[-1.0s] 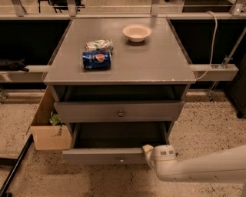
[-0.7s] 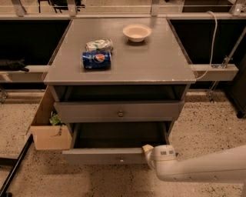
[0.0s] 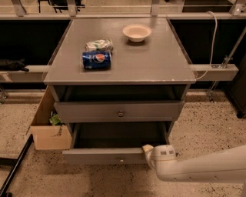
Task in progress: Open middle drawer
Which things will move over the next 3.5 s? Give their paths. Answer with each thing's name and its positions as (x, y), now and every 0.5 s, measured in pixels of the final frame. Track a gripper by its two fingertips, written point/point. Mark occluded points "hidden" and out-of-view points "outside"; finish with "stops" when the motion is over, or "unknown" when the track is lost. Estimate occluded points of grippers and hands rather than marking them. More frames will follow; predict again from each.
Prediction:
white robot gripper: (146, 147)/(148, 157) (146, 147)/(148, 158) (146, 147)/(148, 158) (147, 149)/(149, 160) (148, 151)/(149, 161) stops

